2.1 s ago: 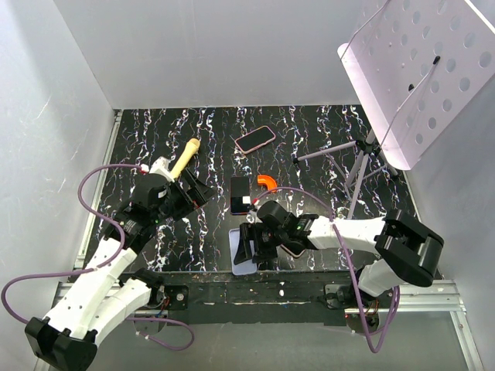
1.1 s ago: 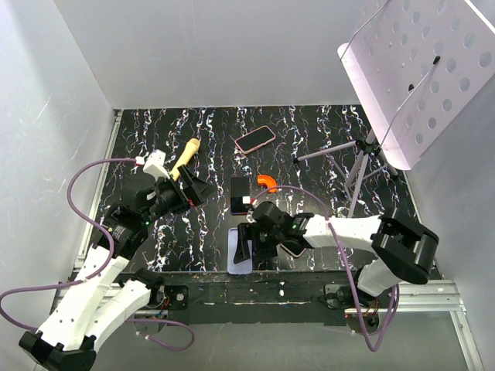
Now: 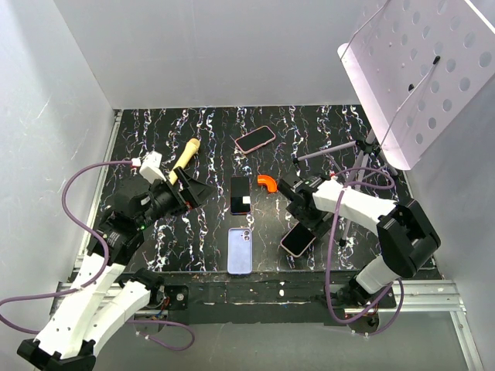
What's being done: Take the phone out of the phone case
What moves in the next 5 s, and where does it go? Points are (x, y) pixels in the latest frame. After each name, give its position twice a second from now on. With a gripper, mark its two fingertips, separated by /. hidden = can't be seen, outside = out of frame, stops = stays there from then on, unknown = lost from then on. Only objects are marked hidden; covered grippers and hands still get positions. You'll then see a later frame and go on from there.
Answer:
black phone with purple edges: (299, 239) (299, 239) (299, 238) (298, 235) (286, 227) (278, 224) (269, 226) (257, 223) (253, 224) (249, 226) (247, 221)
cream phone case: (299, 239) (299, 239) (299, 238) (298, 235) (286, 227) (278, 224) (269, 226) (257, 223) (253, 224) (249, 226) (247, 221)
robot's left gripper: (197, 196)/(214, 188) (197, 195)/(215, 188) (197, 195)/(215, 188) (201, 198)/(219, 191) (232, 213)/(244, 203) (256, 213)/(267, 208) (271, 209)/(272, 209) (257, 207)/(258, 207) (258, 212)/(258, 212) (256, 207)/(256, 207) (255, 197)/(255, 197)
robot's right gripper: (299, 217)/(318, 236) (298, 225)/(317, 242) (298, 225)/(313, 241) (292, 224)/(312, 233) (275, 222)/(293, 219) (267, 224)/(284, 217) (263, 225)/(280, 218) (255, 243)/(267, 231) (253, 250)/(254, 249) (245, 245)/(245, 244) (253, 253)/(250, 246)

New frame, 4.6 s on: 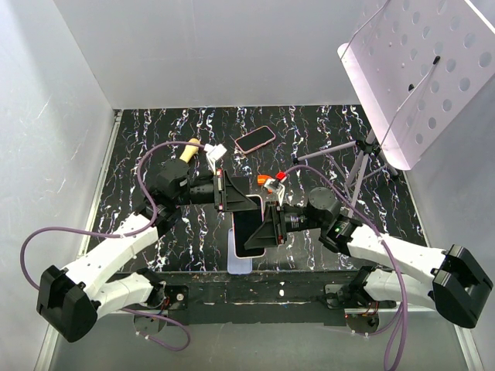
black phone with purple edges: (248, 226) (246, 220) (245, 217) (242, 215) (239, 210) (237, 205) (235, 206) (236, 204) (236, 204) (234, 205) (230, 206)
cream phone case: (248, 226) (246, 220) (245, 217) (242, 215) (239, 210) (237, 205) (235, 206) (236, 204) (236, 204) (234, 205) (230, 206)
robot's left gripper: (256, 206)/(256, 206) (254, 197)/(255, 197) (254, 196)/(254, 196) (249, 194)/(249, 194) (253, 192)/(252, 191) (257, 183)/(256, 183) (251, 182)/(251, 181) (248, 180)/(248, 179) (251, 181)/(251, 180) (251, 181)/(251, 180) (246, 180)/(246, 179)
robot's right gripper: (245, 245)/(245, 242) (254, 255)/(251, 248) (253, 253)/(252, 250) (249, 247)/(249, 242) (249, 247)/(249, 242) (252, 212)/(253, 210) (249, 235)/(254, 222) (246, 244)/(245, 235) (247, 242)/(245, 235) (244, 238)/(243, 235) (239, 229)/(239, 229)

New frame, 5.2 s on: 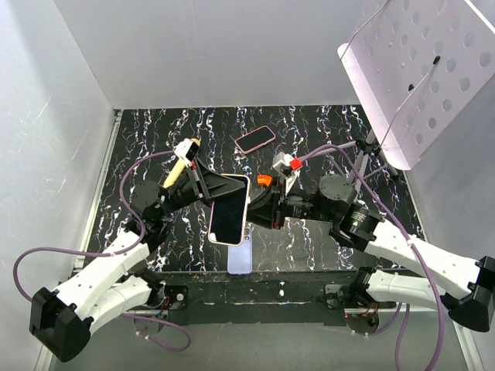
black phone with purple edges: (229, 209) (232, 206) (231, 205) (229, 201) (228, 198) (227, 196) (227, 191) (227, 186) (226, 184) (225, 182) (230, 192)
cream phone case: (229, 209) (232, 206) (231, 205) (229, 201) (228, 198) (227, 196) (227, 191) (227, 186) (227, 184) (226, 182) (230, 192)
robot's left gripper: (244, 184)/(243, 183) (245, 181)/(245, 180) (245, 181)/(245, 180) (240, 174)/(239, 173) (238, 172)/(238, 171) (239, 173)/(238, 172) (239, 171)/(238, 170) (230, 160)/(229, 160) (232, 156)/(230, 156) (221, 154)/(220, 153) (235, 166)/(234, 165)
robot's right gripper: (238, 216)/(239, 213) (248, 240)/(246, 231) (243, 239)/(242, 236) (240, 229)/(241, 226) (240, 225)/(241, 222) (239, 228)/(239, 225) (235, 221)/(236, 219) (236, 214)/(237, 213) (229, 210)/(229, 209) (220, 202)/(222, 200) (236, 216)/(244, 208)

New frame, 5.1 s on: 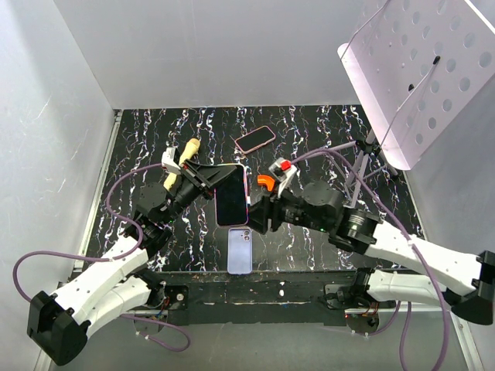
black phone with purple edges: (231, 195) (230, 198) (228, 198) (228, 197) (235, 192) (241, 187) (244, 187) (244, 188) (244, 188) (247, 185) (257, 193)
cream phone case: (231, 195) (230, 198) (228, 198) (228, 196) (235, 192) (241, 186) (243, 186) (243, 187) (243, 187) (241, 186) (227, 210)
robot's left gripper: (235, 168)/(235, 167) (235, 169)/(235, 168) (236, 170)/(236, 170) (236, 169)/(235, 168) (233, 183)/(231, 174) (227, 193)/(226, 199) (231, 210)/(228, 222) (233, 213)/(232, 219) (234, 218)/(233, 226) (235, 203)/(236, 204) (222, 232)/(223, 232)
robot's right gripper: (239, 218)/(248, 210) (255, 225)/(259, 221) (242, 220)/(243, 219) (232, 217)/(233, 217) (241, 211)/(241, 211) (248, 208)/(248, 208) (250, 209)/(250, 209) (251, 210)/(250, 210) (250, 211)/(250, 211) (250, 204)/(250, 204) (263, 213)/(263, 213)

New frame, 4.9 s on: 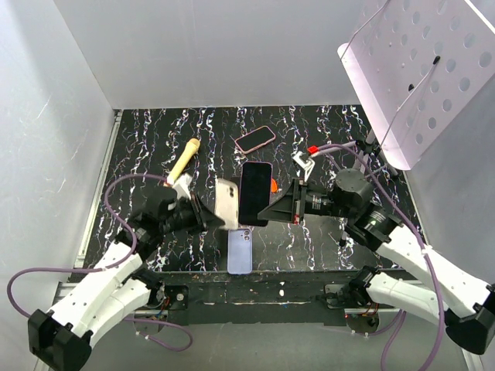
black phone with purple edges: (255, 194) (261, 190) (260, 190) (260, 191) (260, 191) (260, 192) (260, 193) (256, 194) (240, 193) (221, 194) (213, 198)
cream phone case: (227, 204) (229, 229) (234, 242) (235, 248) stops
robot's left gripper: (223, 222)/(224, 222) (223, 249)/(224, 248) (230, 259)/(230, 258) (231, 262)/(231, 261) (233, 262)/(234, 261) (235, 264)/(236, 263) (232, 273)/(237, 266) (230, 279)/(243, 261) (232, 255)/(245, 246) (208, 210)/(227, 212) (191, 200)/(212, 205)
robot's right gripper: (259, 214)/(260, 214) (264, 211)/(264, 211) (263, 211)/(263, 211) (263, 211)/(263, 211) (263, 212)/(263, 212) (263, 213)/(264, 212) (264, 213)/(264, 213) (262, 214)/(262, 214) (245, 207)/(245, 207) (220, 206)/(220, 207) (214, 206)/(214, 207)

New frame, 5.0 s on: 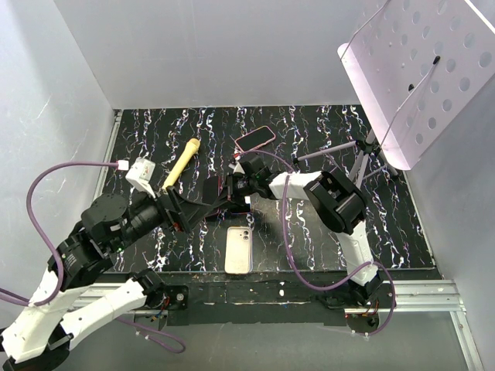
phone in pink case: (255, 139) (255, 139) (255, 139) (255, 139) (255, 139) (255, 139) (255, 139) (255, 139) (256, 140) (257, 143) (251, 152)
robot's left gripper: (190, 200)/(211, 206) (183, 199)/(202, 206) (178, 200)/(196, 207) (186, 197)/(205, 202) (182, 194)/(204, 197) (200, 156)/(223, 150) (228, 137)/(246, 134) (234, 135)/(251, 133) (241, 142)/(258, 145) (247, 148)/(260, 155) (232, 166)/(251, 175)
robot's right gripper: (214, 207)/(215, 207) (218, 204)/(220, 206) (221, 208)/(227, 210) (219, 192)/(235, 197) (231, 143)/(249, 154) (250, 167)/(270, 173) (269, 194)/(287, 194) (274, 199)/(289, 198) (277, 198)/(291, 197) (280, 200)/(295, 199) (283, 202)/(298, 200)

